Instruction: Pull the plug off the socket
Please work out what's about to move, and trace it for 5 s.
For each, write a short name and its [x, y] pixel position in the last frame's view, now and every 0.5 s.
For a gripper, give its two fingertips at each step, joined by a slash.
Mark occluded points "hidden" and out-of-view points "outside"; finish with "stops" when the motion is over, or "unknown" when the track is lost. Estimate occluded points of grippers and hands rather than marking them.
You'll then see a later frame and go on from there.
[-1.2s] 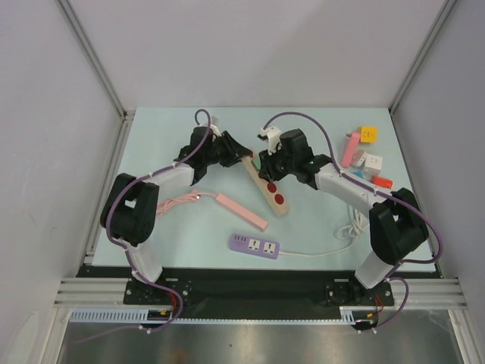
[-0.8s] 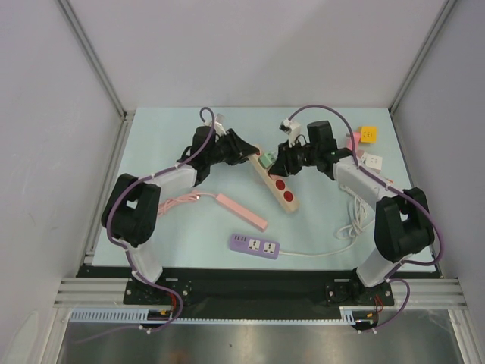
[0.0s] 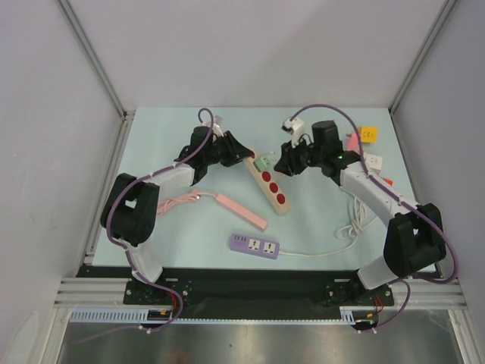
beige power strip with red sockets: [266, 183] [263, 182] [259, 177] [258, 178] [257, 180] [256, 183] [256, 184] [257, 186] [257, 186] [258, 183] [262, 180]
pink plug with thin cable: [282, 171] [308, 160] [354, 163] [350, 170] [345, 174] [340, 176] hidden hidden hidden hidden hidden
green plug adapter: [262, 163] [258, 164] [253, 159] [251, 160] [251, 162] [251, 165] [251, 165] [251, 167] hidden hidden [257, 163]
robot's left gripper: [249, 156]/[253, 153] [244, 157]/[248, 154] [240, 152]/[244, 149] [238, 151]/[242, 148] [238, 155]/[242, 152] [238, 156]/[242, 154] [239, 157]/[243, 155] [239, 158]/[243, 156] [239, 158]/[243, 155] [237, 158]/[241, 155] [241, 157]/[245, 155]
robot's right gripper: [275, 168]/[279, 164] [305, 154]/[311, 151] [351, 156]/[358, 155] [350, 174]/[359, 173] [353, 169]/[373, 163] [340, 169]/[358, 158] [292, 186]/[299, 168] [250, 172]/[262, 157] [244, 171]/[252, 164] [246, 169]/[251, 165] [254, 167]/[257, 163]

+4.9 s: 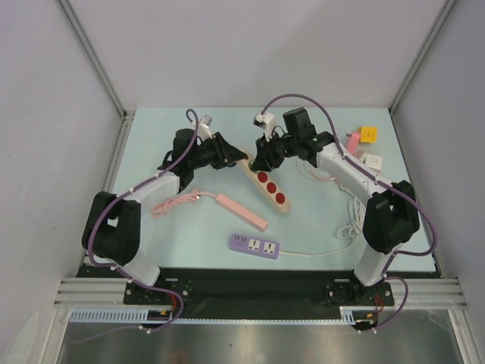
beige power strip with red sockets: [264, 180] [252, 178] [251, 177] [251, 177] [251, 177] [252, 175] [247, 177] [250, 186] [253, 200] stops
green plug adapter: [257, 163] hidden hidden hidden hidden [363, 191] stops
robot's left gripper: [241, 157]/[245, 155] [230, 156]/[234, 153] [228, 157]/[233, 154] [229, 155]/[233, 153] [228, 155]/[232, 152] [229, 154]/[232, 151] [223, 156]/[228, 154] [234, 165]/[238, 161] [227, 176]/[240, 171] [198, 145]/[220, 143] [164, 149]/[191, 148]
robot's right gripper: [254, 167]/[257, 163] [242, 167]/[247, 162] [284, 159]/[288, 155] [346, 162]/[352, 162] [355, 174]/[361, 174] [351, 172]/[365, 172] [352, 154]/[376, 151] [346, 154]/[368, 150] [344, 154]/[366, 149] [355, 146]/[378, 146] [395, 136]/[423, 147]

